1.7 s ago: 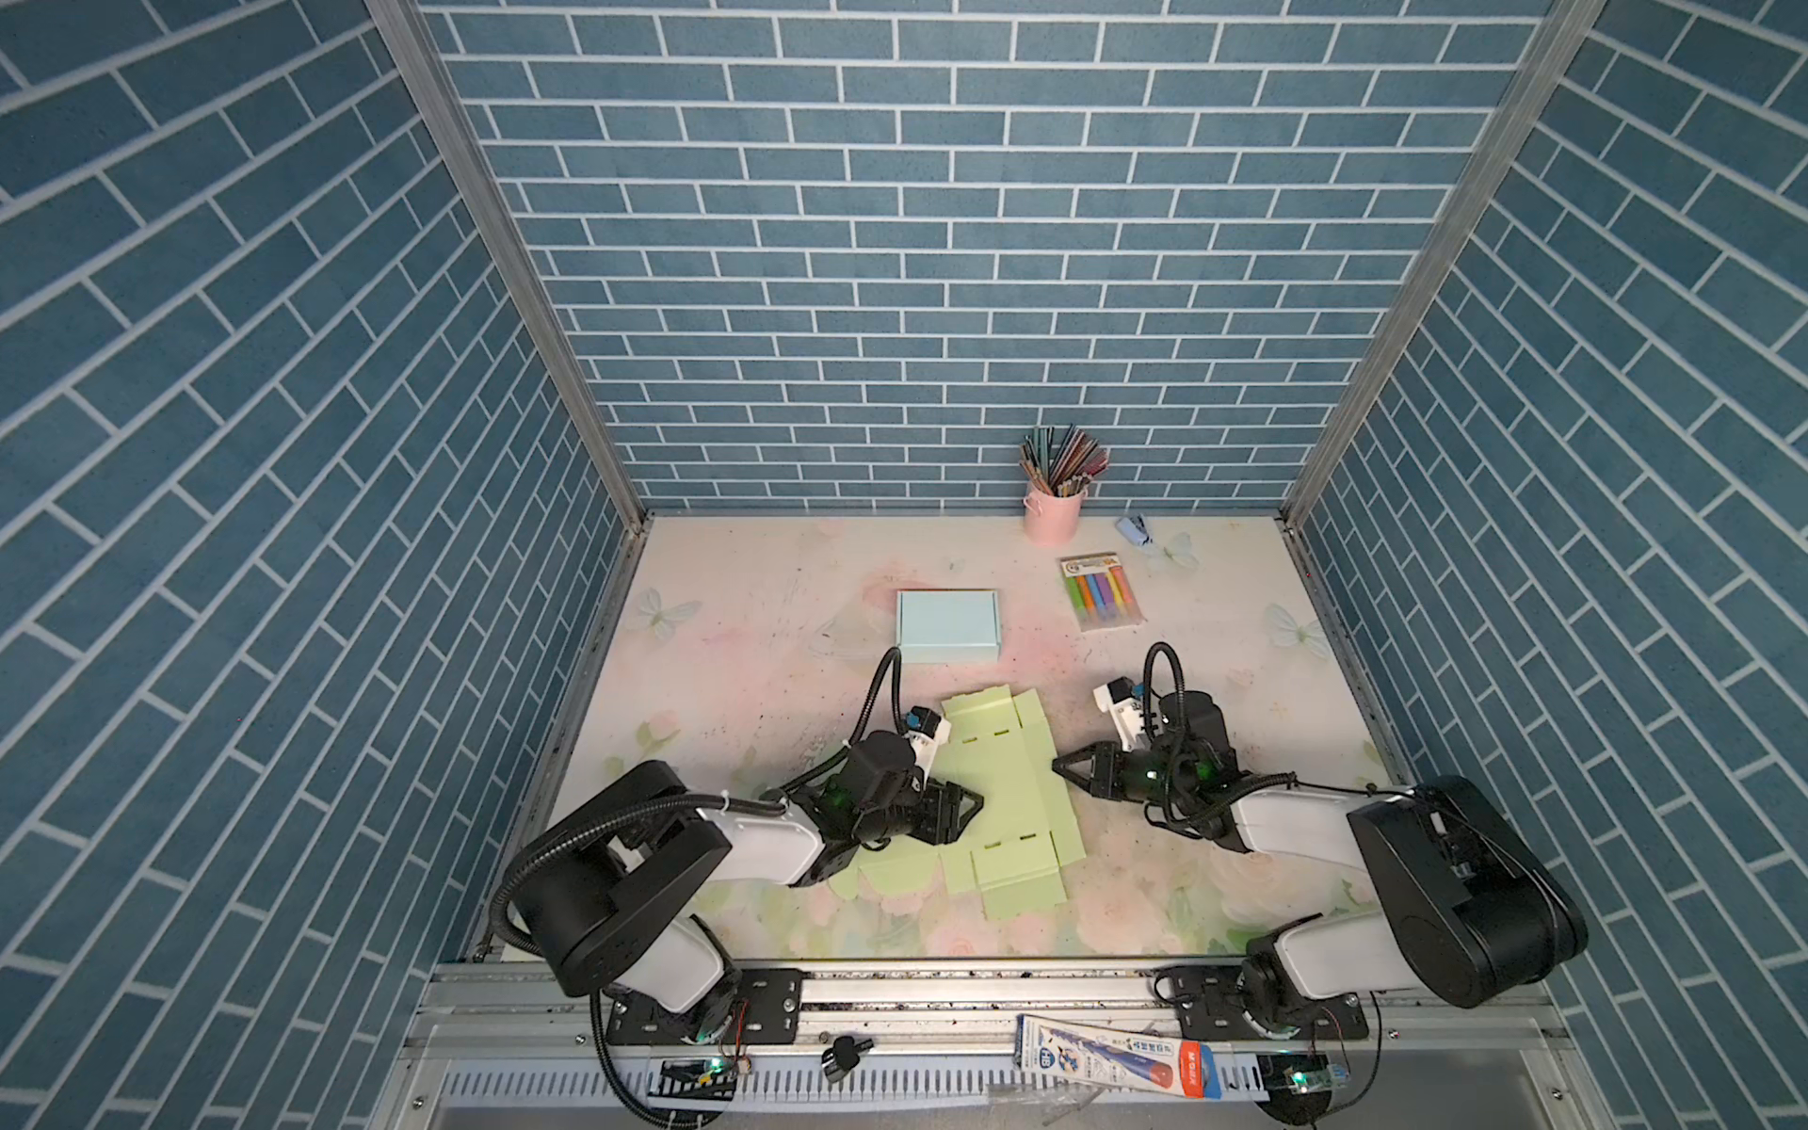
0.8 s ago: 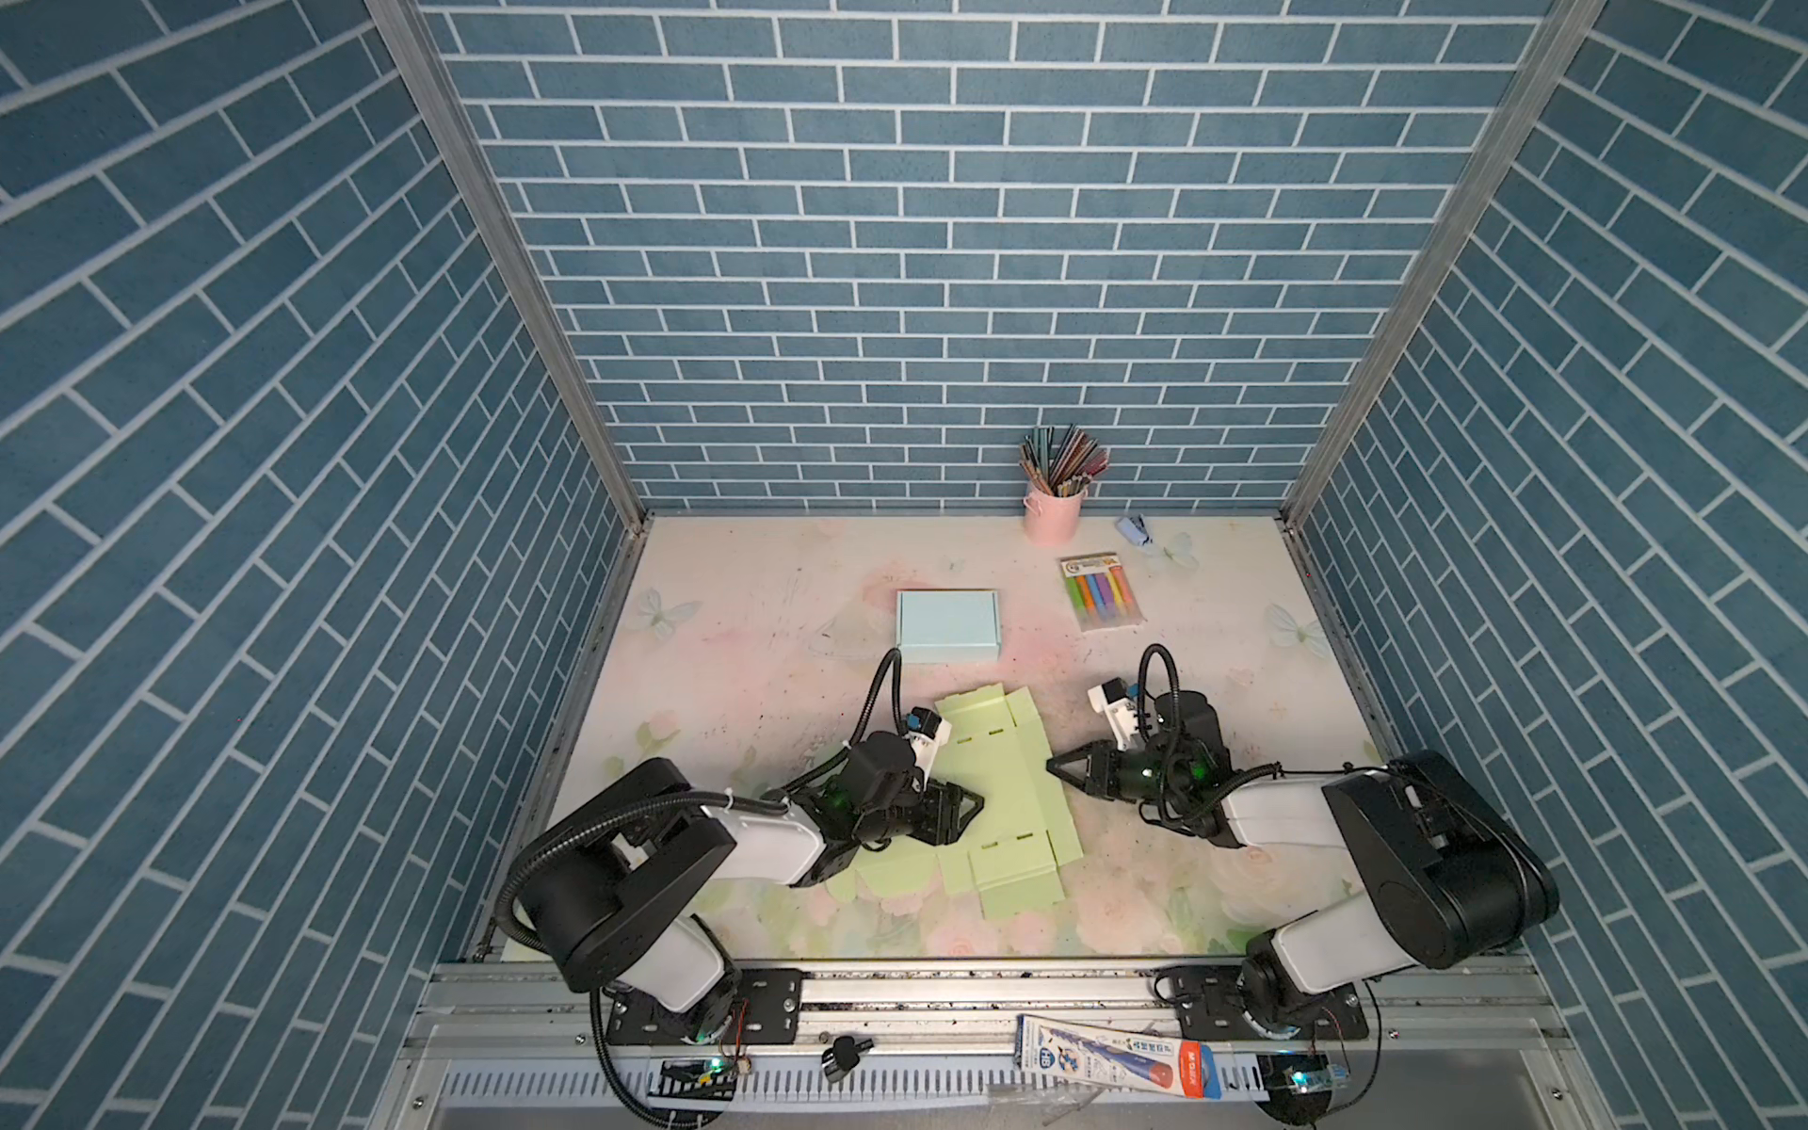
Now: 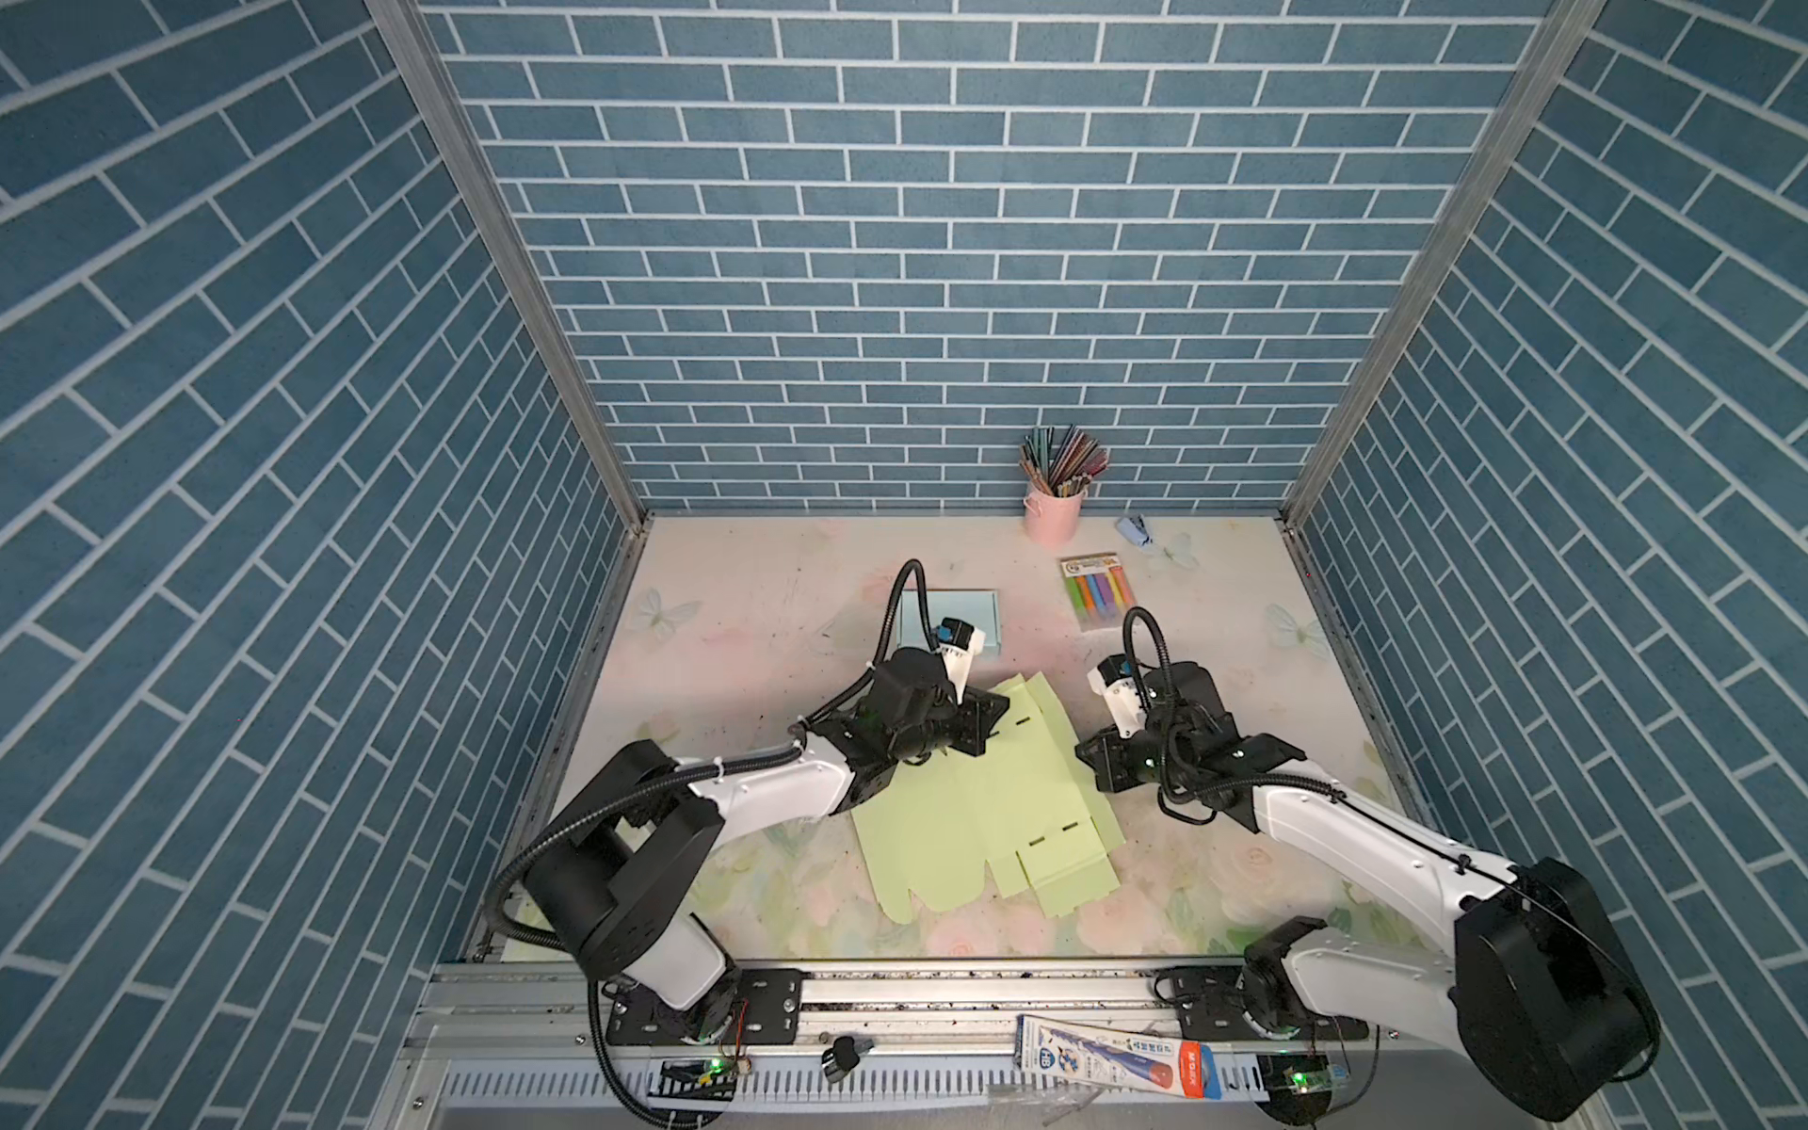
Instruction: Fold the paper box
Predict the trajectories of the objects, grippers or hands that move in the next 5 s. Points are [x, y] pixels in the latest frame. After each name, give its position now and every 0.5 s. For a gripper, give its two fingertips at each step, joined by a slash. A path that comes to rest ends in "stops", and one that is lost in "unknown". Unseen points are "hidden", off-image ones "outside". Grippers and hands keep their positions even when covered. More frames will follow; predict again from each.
robot's left gripper: [1003, 700]/[1007, 701] [998, 667]/[999, 667] [1007, 694]/[1011, 695] [983, 688]/[985, 688] [965, 669]/[966, 669] [974, 649]/[975, 649] [988, 672]/[990, 673] [983, 709]/[985, 710] [901, 729]/[935, 736] [920, 722]/[951, 731] [963, 746]/[982, 755]
robot's right gripper: [1079, 750]/[1080, 750] [1081, 734]/[1082, 734] [1075, 713]/[1075, 712] [1049, 726]/[1050, 725] [1041, 729]/[1042, 728] [1039, 733]/[1040, 732] [1041, 733]/[1042, 733] [1046, 733]/[1047, 733] stops

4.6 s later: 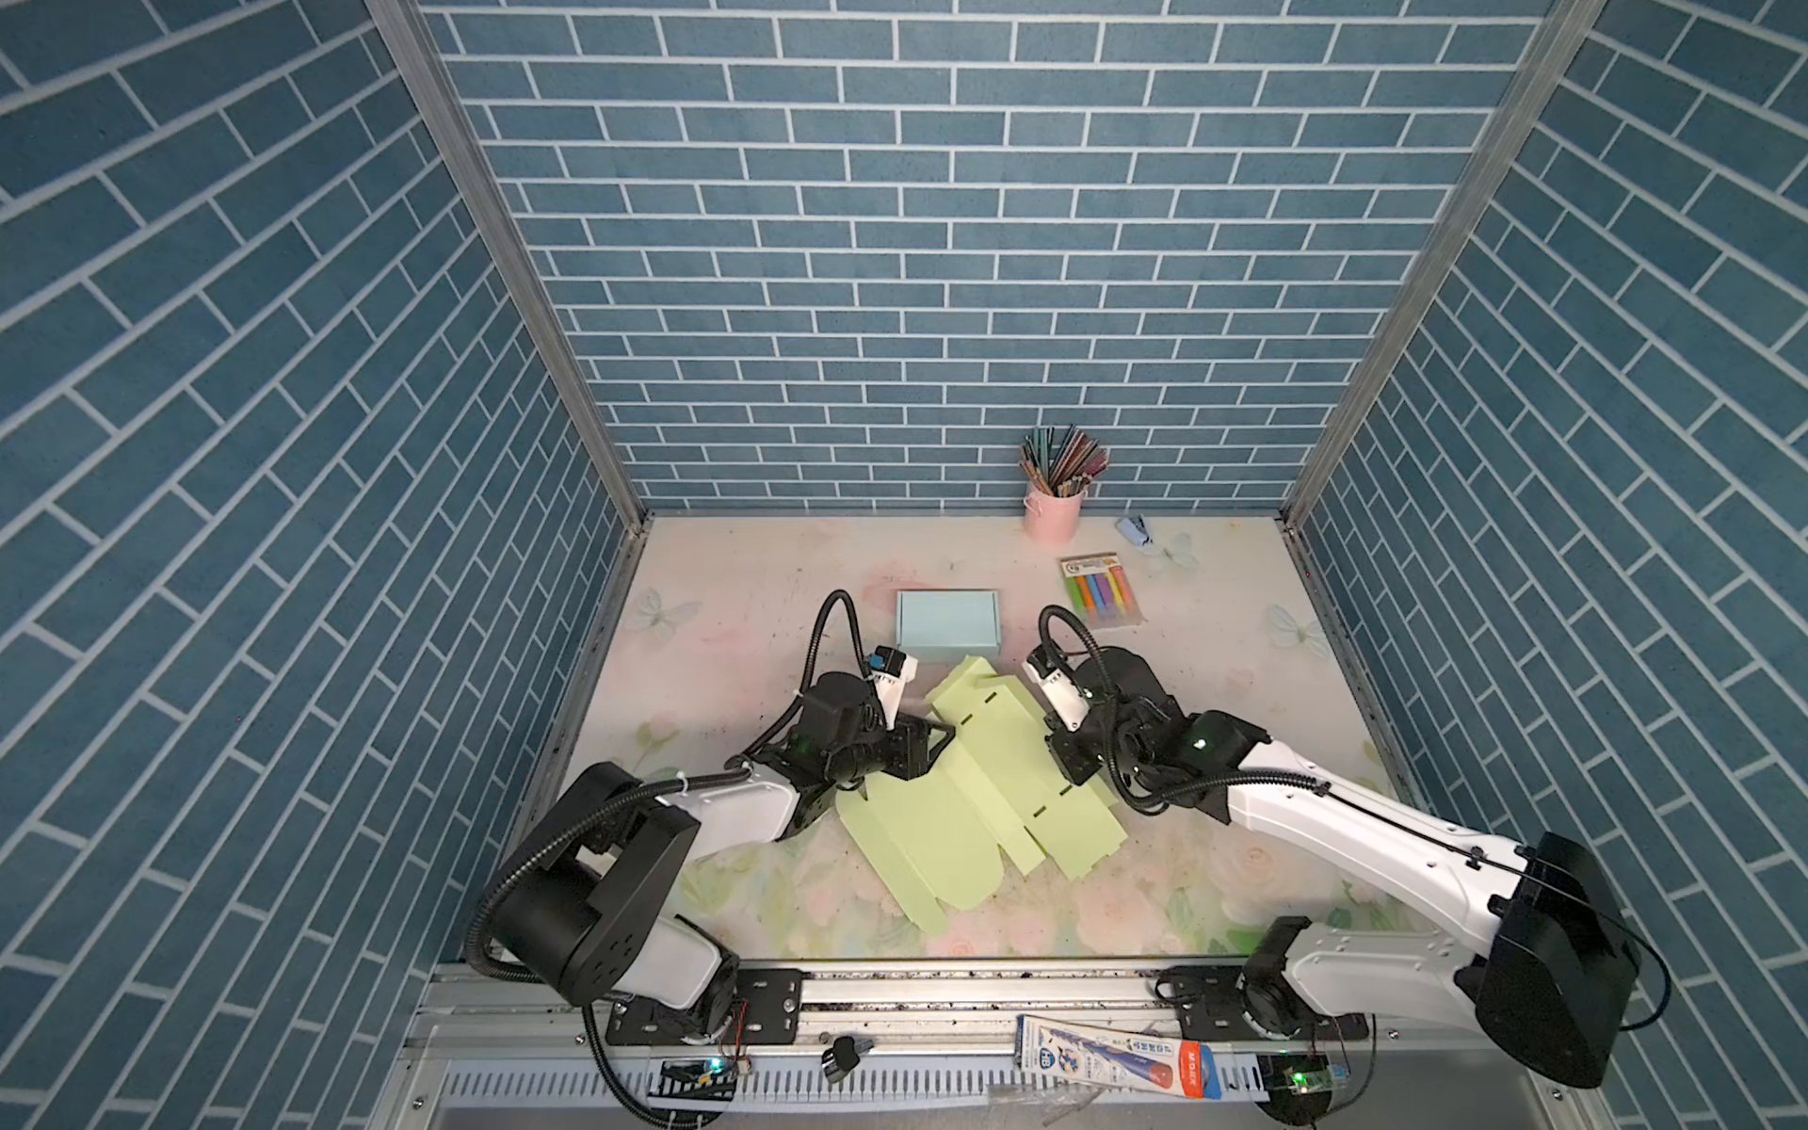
light green paper box: [977, 794] [986, 787] [986, 803] [985, 828] [995, 826] [1004, 823] stops
robot's left gripper: [928, 724]/[954, 732] [969, 749]/[988, 758] [916, 734]/[934, 741] [874, 702]/[890, 702] [894, 707]/[910, 708] [927, 736]/[942, 741] [906, 740]/[936, 751] [882, 688]/[908, 692] [901, 706]/[925, 709] [919, 743]/[942, 750] [918, 780]/[944, 791]
robot's right gripper: [1048, 721]/[1049, 720] [1051, 720]/[1052, 719] [1040, 721]/[1040, 720] [1019, 739]/[1019, 738] [1012, 733]/[1012, 732] [1009, 740]/[1009, 739] [1011, 744]/[1011, 743] [1009, 746]/[1009, 745] [1006, 751]/[1006, 749] stops

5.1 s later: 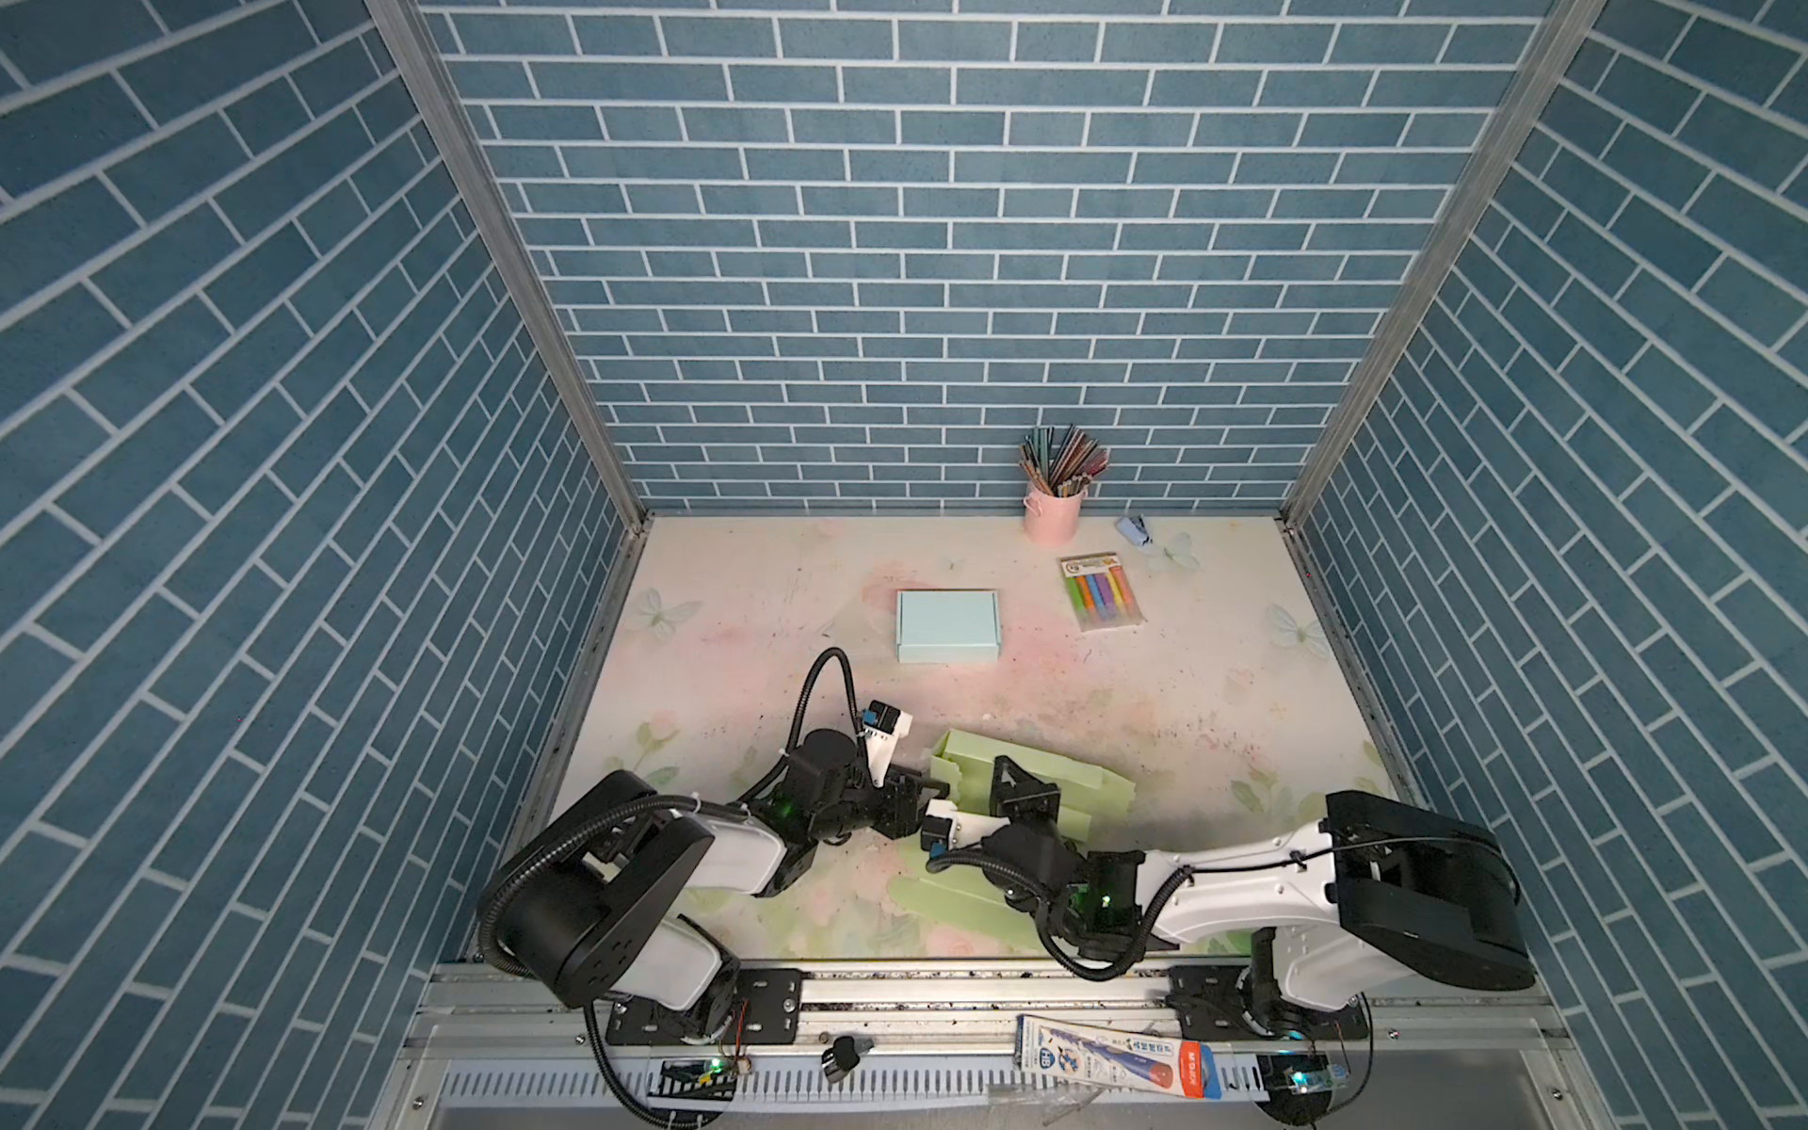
light green paper box: [1009, 836] [999, 838] [989, 841] [984, 841] [985, 840] [986, 839] [977, 845] [958, 845] [956, 843] [960, 845] [977, 825]
robot's left gripper: [922, 777]/[948, 790] [924, 759]/[947, 773] [932, 760]/[944, 768] [934, 757]/[943, 764] [940, 767]/[949, 774] [942, 768]/[952, 776] [944, 760]/[956, 770] [950, 758]/[954, 761] [946, 755]/[954, 761] [948, 759]/[954, 763] [935, 745]/[938, 746]
robot's right gripper: [1001, 761]/[1001, 760] [998, 767]/[998, 766] [992, 769]/[993, 768] [977, 804]/[987, 775] [994, 752]/[1024, 718] [976, 762]/[999, 743] [973, 772]/[989, 759] [965, 775]/[979, 766] [962, 773]/[975, 766] [967, 766]/[978, 761] [1004, 721]/[1016, 714]

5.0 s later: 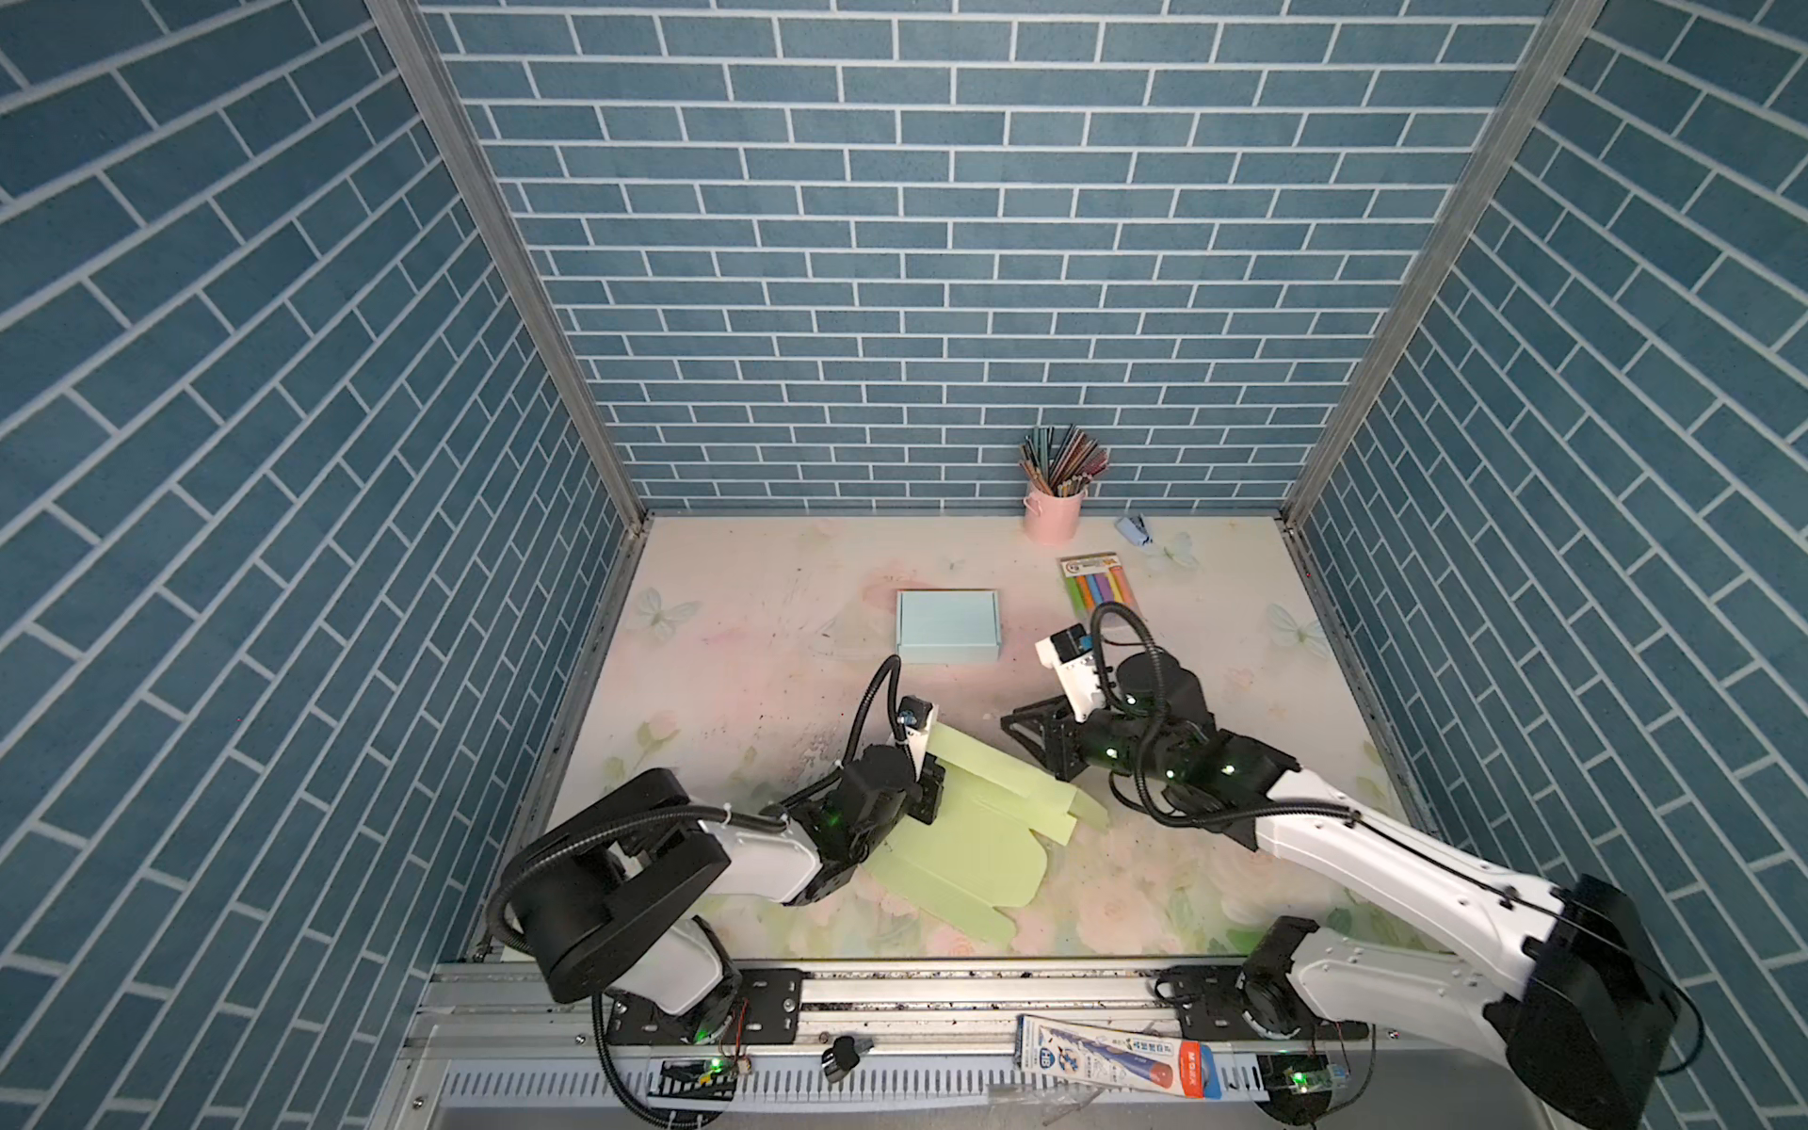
light green paper box: [977, 825] [972, 783] [972, 786] [969, 783] [949, 754] [952, 768] [957, 766] [951, 773] [942, 782] stops
robot's left gripper: [935, 745]/[938, 747] [912, 717]/[916, 717] [908, 723]/[912, 723] [913, 717]/[917, 717] [880, 694]/[883, 694] [893, 696]/[896, 696] [904, 699]/[907, 699] [888, 697]/[890, 697] [889, 709]/[892, 709] [896, 719]/[899, 720] [898, 724]/[901, 724]
robot's right gripper: [1004, 721]/[1016, 714] [1044, 709]/[1045, 708] [1036, 721]/[1037, 721] [1013, 713]/[1014, 712] [1058, 733]/[1065, 724] [1041, 737]/[1044, 731] [1011, 721]/[1012, 719] [1027, 722]/[1035, 710] [1057, 715]/[1072, 696] [1015, 749]/[1023, 728] [986, 761]/[997, 741]

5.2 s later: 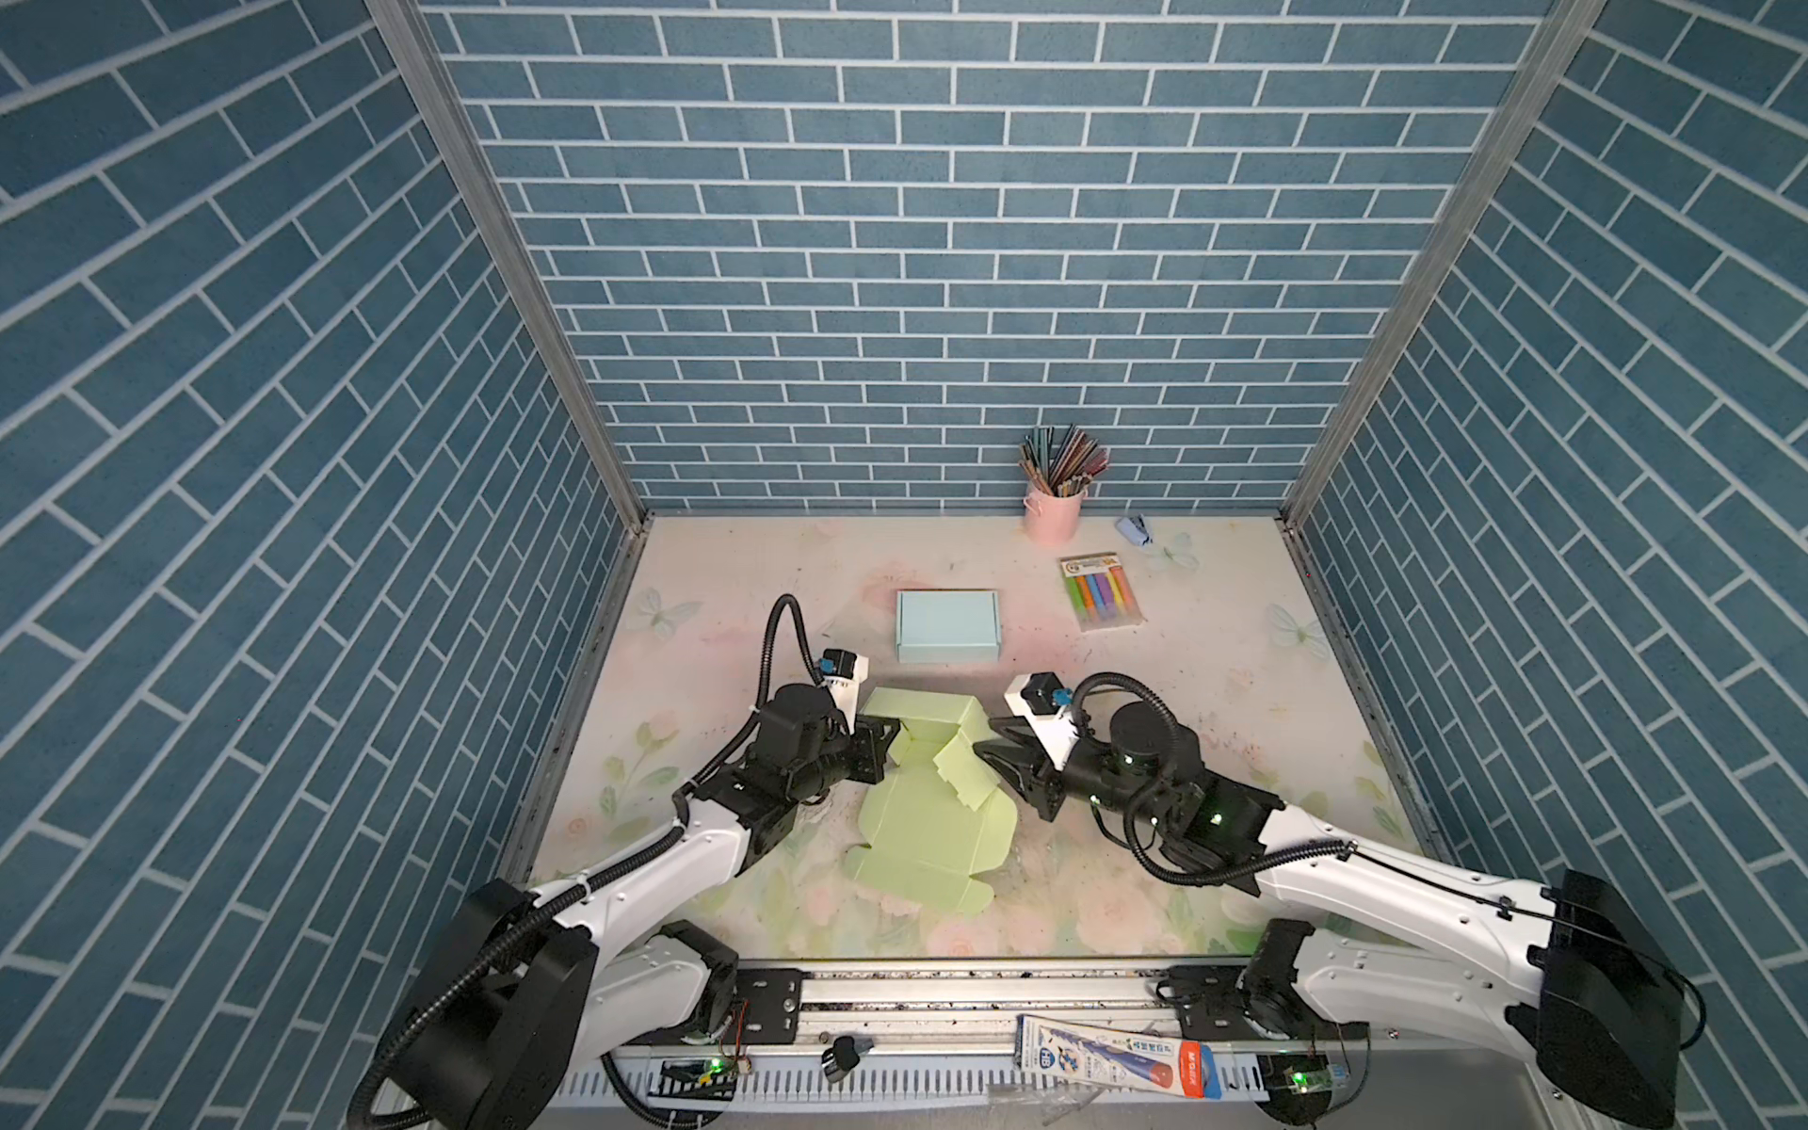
light green paper box: [935, 791] [944, 783] [957, 775] [964, 780] [968, 783] [975, 785] [975, 785] [972, 783] [960, 791] [962, 814] [975, 838]
robot's left gripper: [896, 724]/[899, 725] [895, 724]/[898, 724] [903, 730]/[907, 730] [905, 733]/[909, 733] [907, 734]/[910, 734] [912, 736]/[915, 736] [913, 733]/[916, 733] [914, 733]/[917, 733] [908, 729]/[911, 729] [918, 736]/[921, 737] [965, 756]/[968, 759]
robot's right gripper: [975, 747]/[990, 725] [976, 729]/[996, 708] [990, 707]/[1007, 694] [995, 698]/[1011, 688] [1002, 691]/[1011, 686] [1009, 688]/[1016, 684] [1013, 687]/[1017, 684] [1008, 700]/[1022, 692] [996, 745]/[1040, 715] [1026, 659]/[1072, 632] [988, 726]/[1016, 712]

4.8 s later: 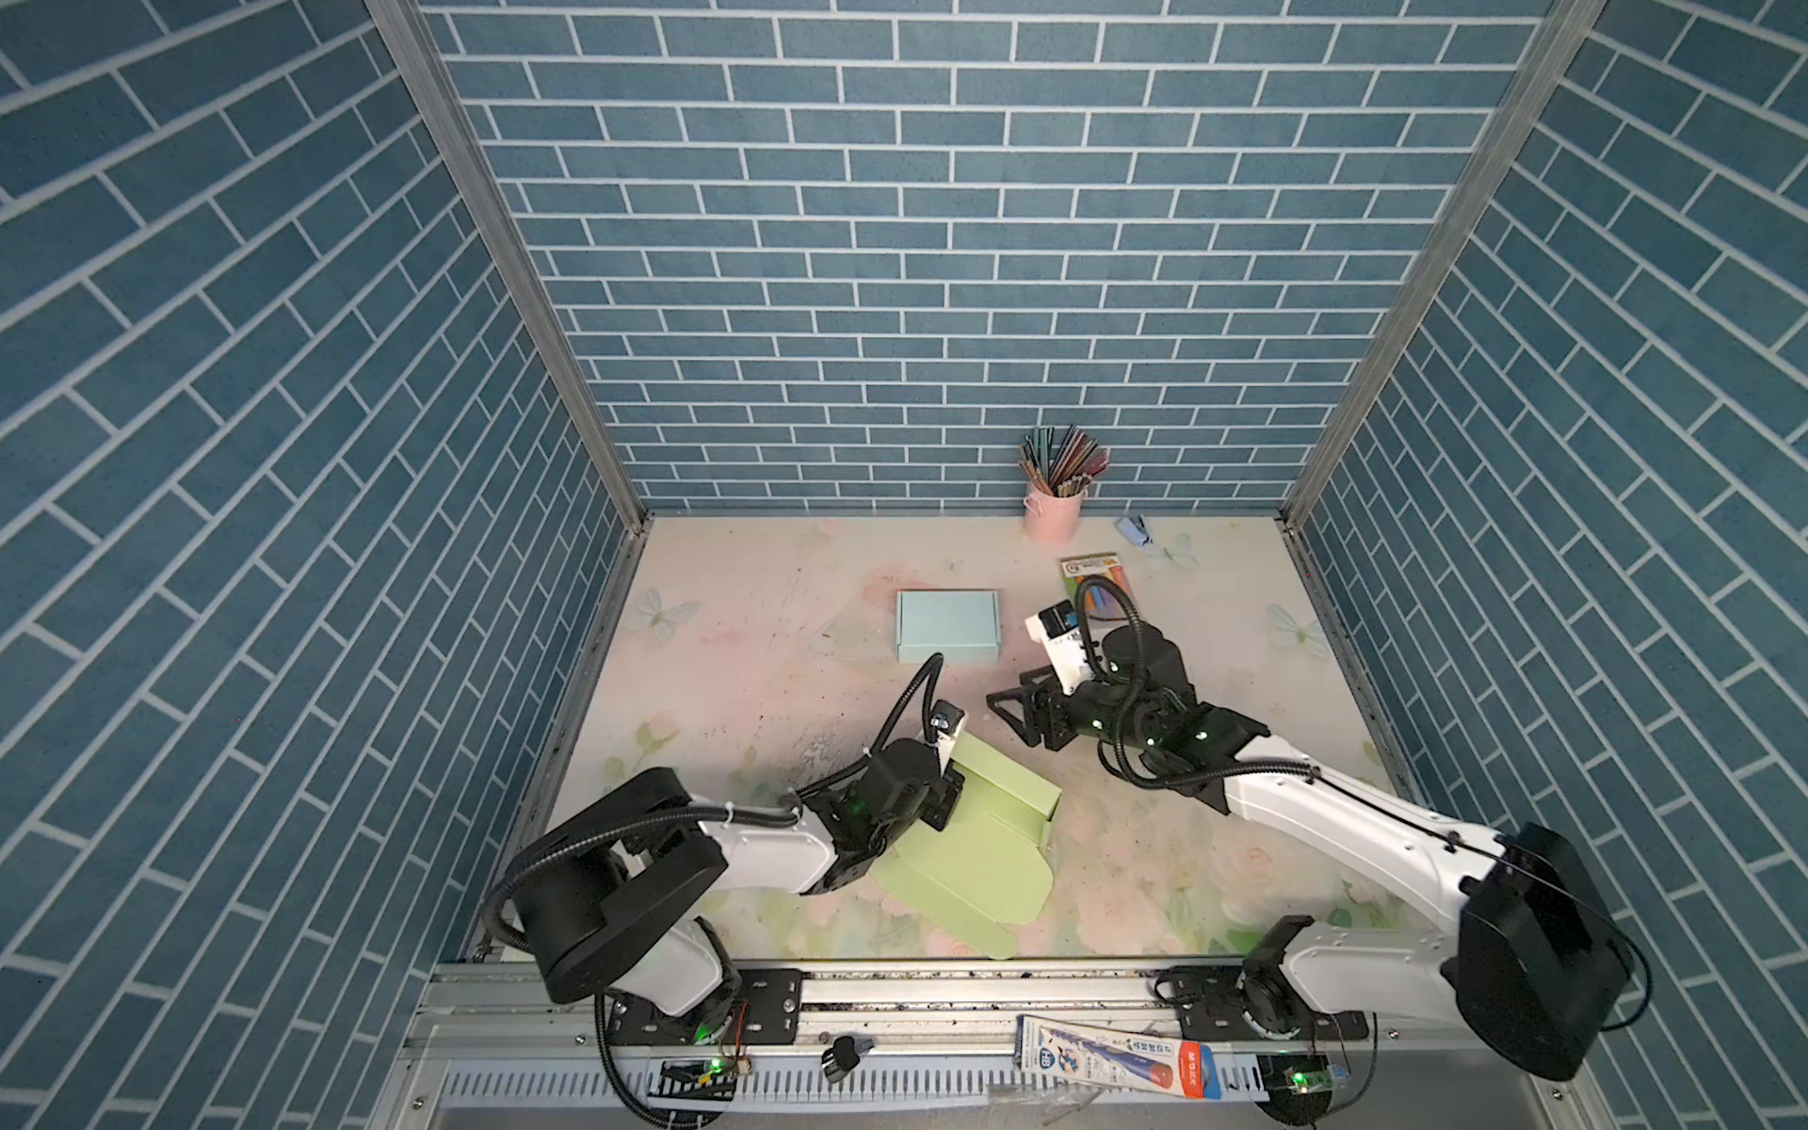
robot's right gripper: [991, 697]/[1022, 678] [986, 754]/[1010, 741] [990, 758]/[1009, 747] [1000, 757]/[1022, 746] [1000, 763]/[1019, 753] [998, 774]/[1013, 766] [997, 771]/[1012, 764] [1003, 765]/[1016, 761] [1003, 765]/[1015, 762] [1028, 738]/[1041, 735] [1015, 748]/[1026, 747]

